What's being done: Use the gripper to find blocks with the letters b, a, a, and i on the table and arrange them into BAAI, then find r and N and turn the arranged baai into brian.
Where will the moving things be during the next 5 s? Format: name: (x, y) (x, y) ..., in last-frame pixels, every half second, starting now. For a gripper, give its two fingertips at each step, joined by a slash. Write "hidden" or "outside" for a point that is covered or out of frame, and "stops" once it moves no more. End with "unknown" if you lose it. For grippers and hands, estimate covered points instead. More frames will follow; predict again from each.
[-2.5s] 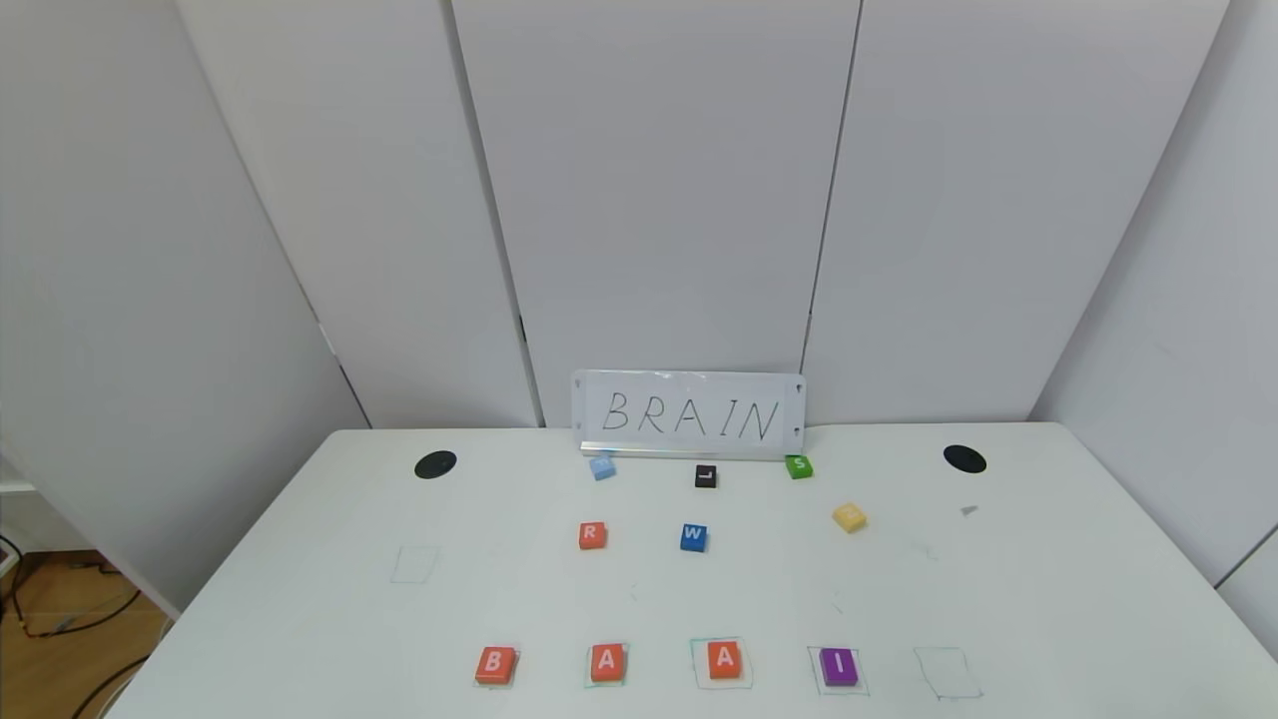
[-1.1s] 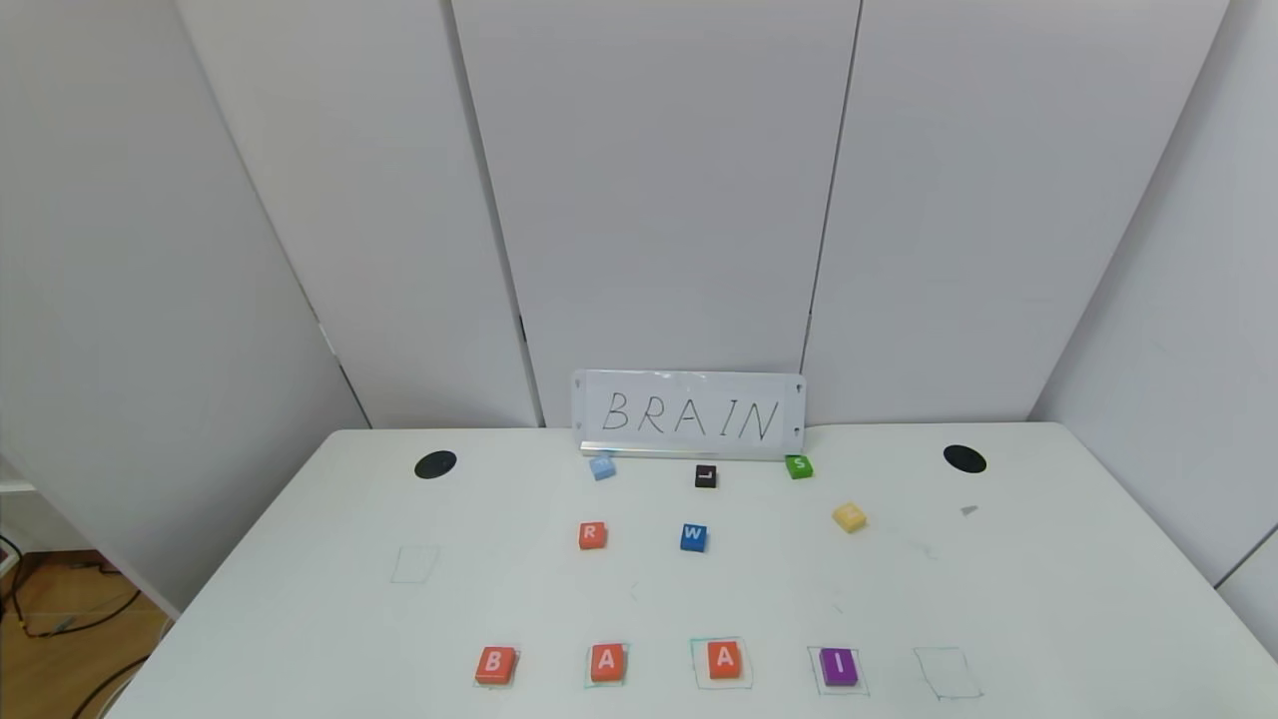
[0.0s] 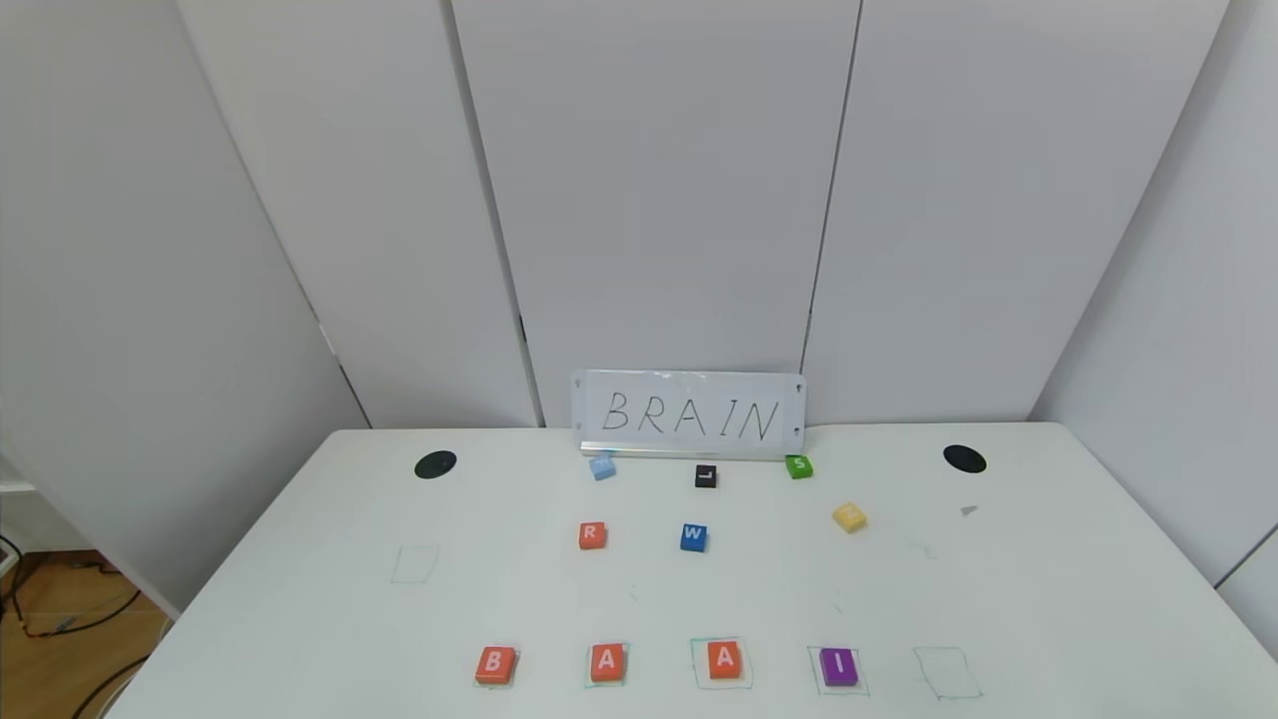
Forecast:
robot's left gripper: outside outside outside outside (28, 395)/(191, 410) (240, 390)/(365, 405) (386, 456)/(487, 482) (471, 537)/(565, 572) (527, 587)/(625, 616) (562, 632)/(658, 647) (552, 662)/(646, 675)
robot's right gripper: outside outside outside outside (1225, 386)/outside (971, 399)/(1090, 392) (885, 451)/(982, 444) (887, 458)/(982, 452) (904, 444)/(1000, 442) stops

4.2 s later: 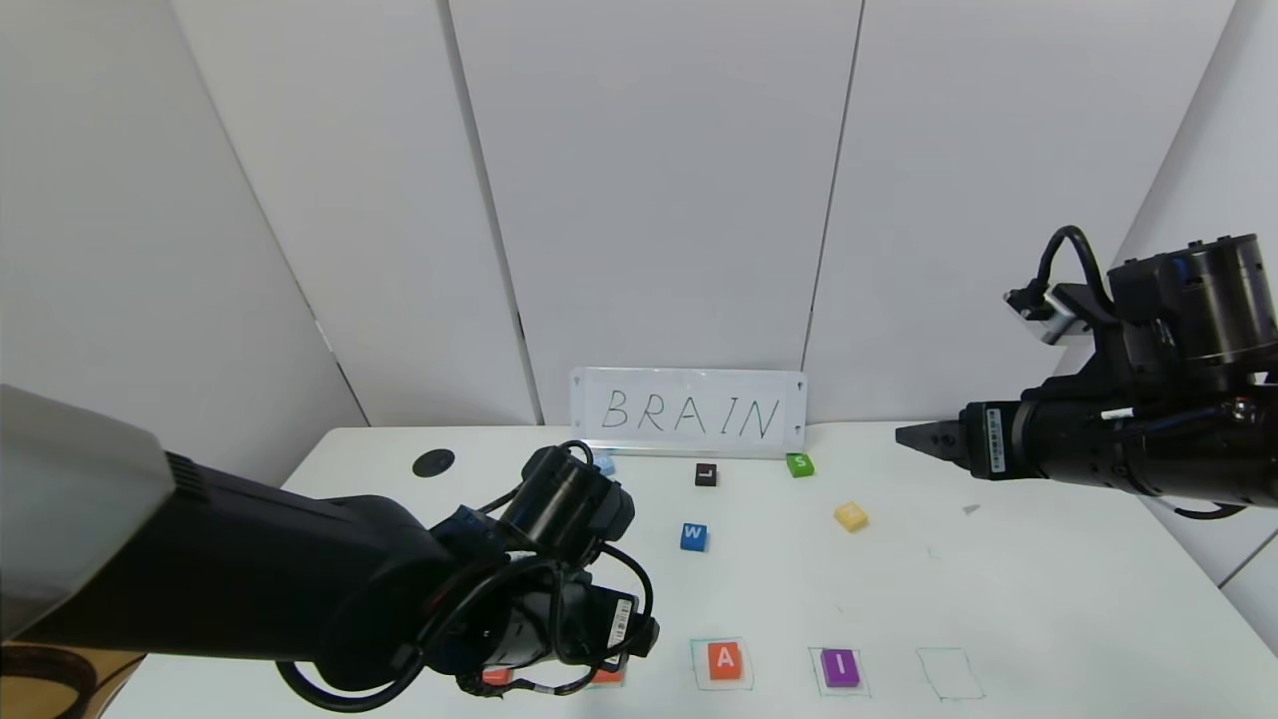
red letter A block: (607, 663) hidden hidden hidden hidden hidden hidden hidden hidden (377, 543) (386, 551)
robot's left gripper: (549, 608)/(646, 635) (550, 644)/(645, 658) (558, 664)/(651, 678) (563, 667)/(656, 681) (585, 671)/(630, 678) (594, 672)/(620, 676) (587, 660)/(613, 664) (535, 594)/(561, 596) (422, 552)/(449, 552) (358, 545)/(384, 543) (365, 569)/(390, 567)

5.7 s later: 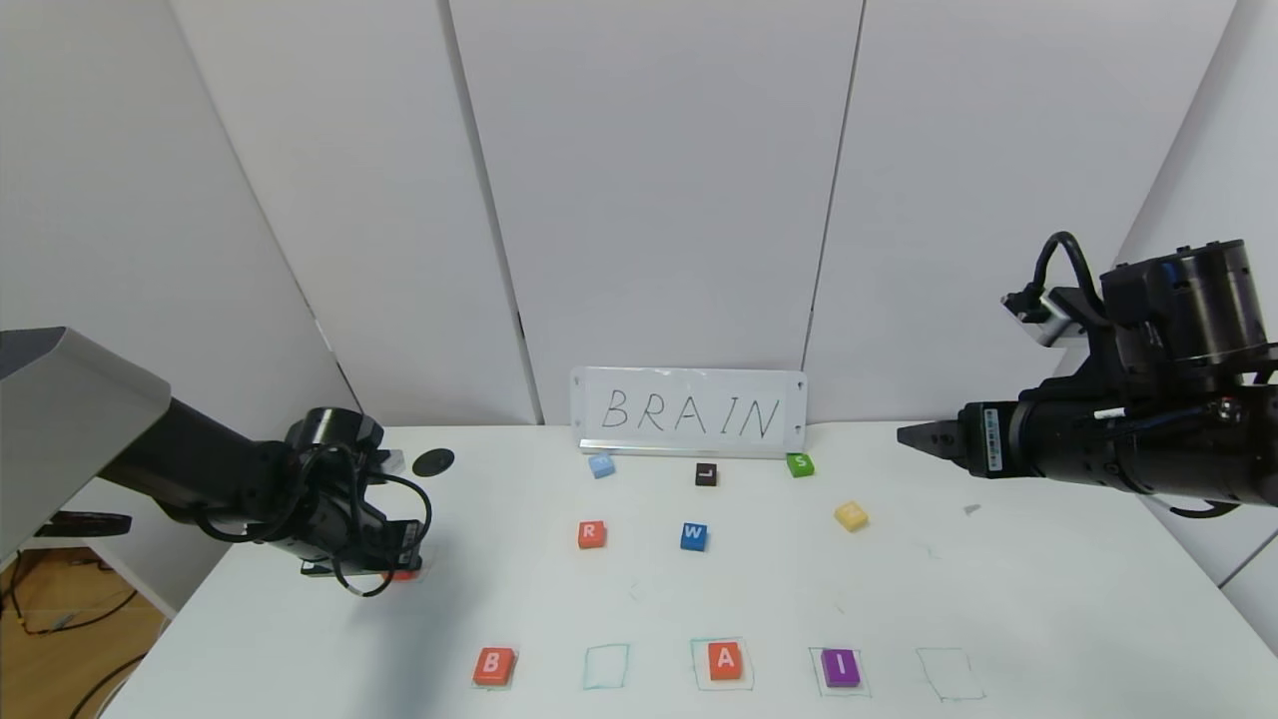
robot's left gripper: (387, 575)/(410, 573) (395, 573)/(418, 571) (395, 573)/(417, 572) (386, 576)/(426, 574) (370, 571)/(436, 567) (354, 533)/(433, 532) (379, 488)/(467, 489) (476, 471)/(564, 468) (526, 504)/(610, 499) (538, 524)/(618, 520) (542, 532)/(619, 527)

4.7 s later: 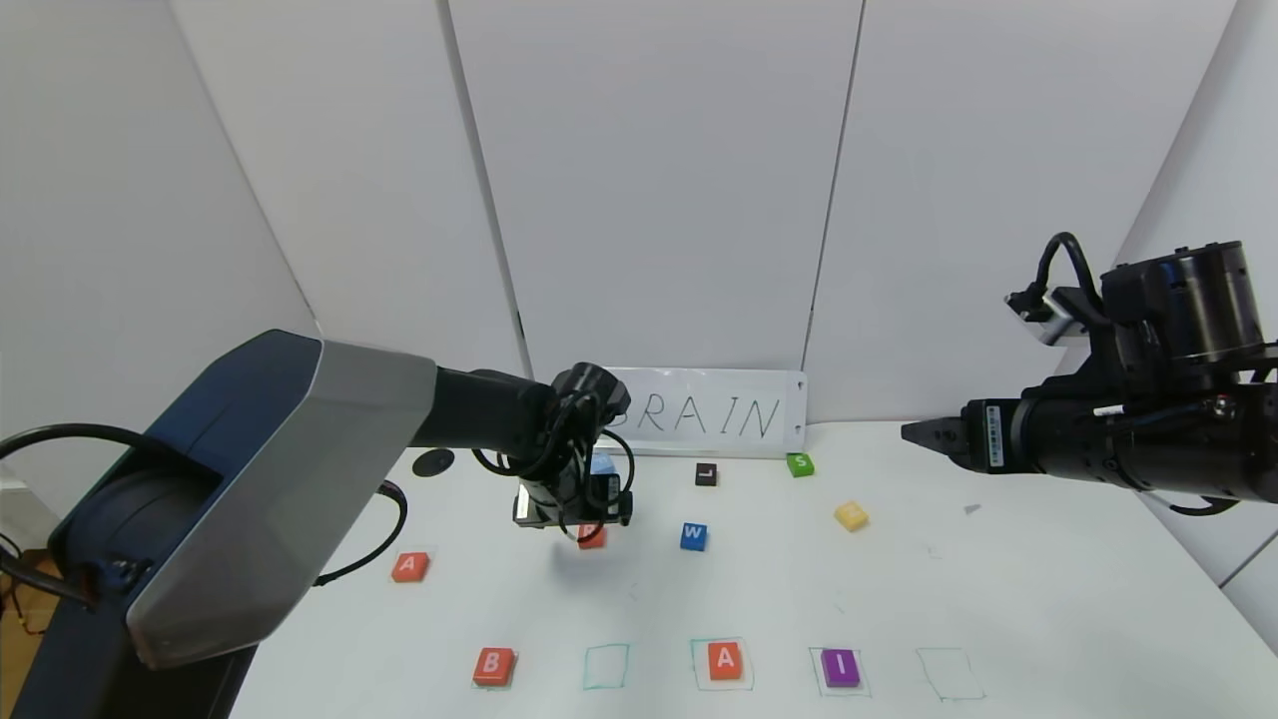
robot's left gripper: (542, 527)/(620, 522) (545, 534)/(621, 529) (546, 538)/(621, 533) (566, 539)/(602, 537) (576, 539)/(597, 538) (574, 536)/(596, 535) (568, 548)/(591, 548) (567, 576)/(593, 575) (576, 665)/(603, 665) (591, 677)/(618, 677) (587, 667)/(613, 666)

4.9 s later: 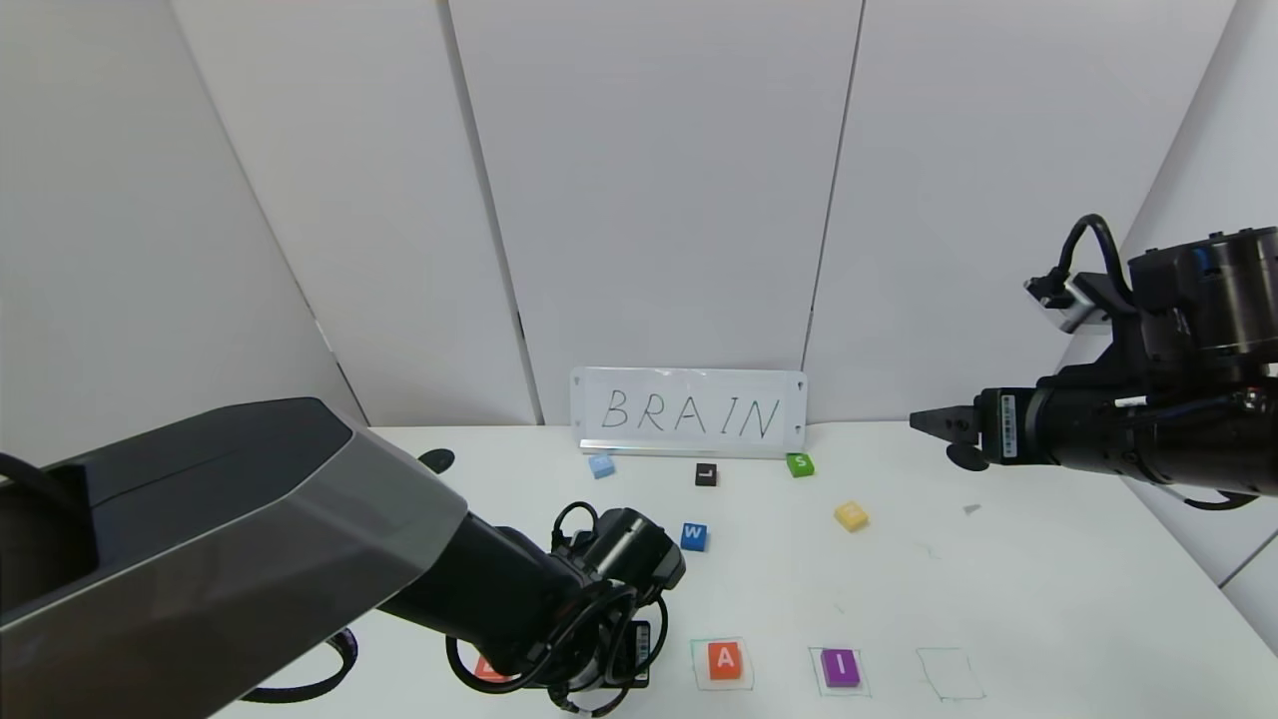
robot's left gripper: (587, 668)/(613, 667) (590, 669)/(616, 668) (593, 670)/(618, 670) (576, 670)/(635, 669) (563, 667)/(644, 667) (548, 637)/(639, 636) (519, 566)/(613, 569) (487, 465)/(584, 472) (462, 429)/(561, 434) stops
robot's right gripper: (919, 428)/(1017, 429) (919, 428)/(1017, 429) (920, 427)/(1017, 429) (919, 428)/(1016, 429) (919, 428)/(1016, 430) (921, 429)/(1018, 430) (921, 430)/(1019, 432) (911, 434)/(1006, 437) (904, 442)/(997, 445) (884, 434)/(979, 443) (827, 454)/(915, 485)

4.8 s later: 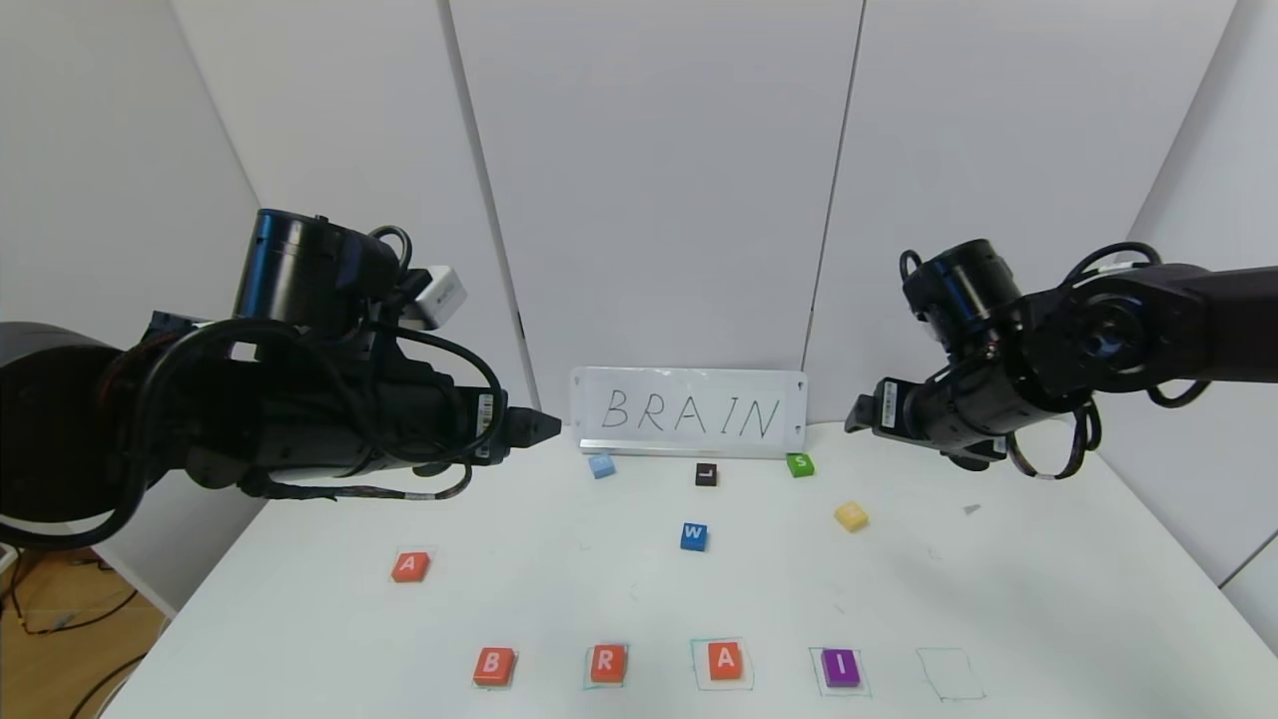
robot's right gripper: (850, 436)/(944, 459) (817, 479)/(898, 519) (825, 493)/(900, 541) (834, 496)/(907, 544) (836, 505)/(909, 552) (830, 503)/(903, 547) (832, 509)/(906, 550) (835, 515)/(910, 553) (840, 519)/(903, 551) (859, 529)/(881, 540) (860, 529)/(882, 540)

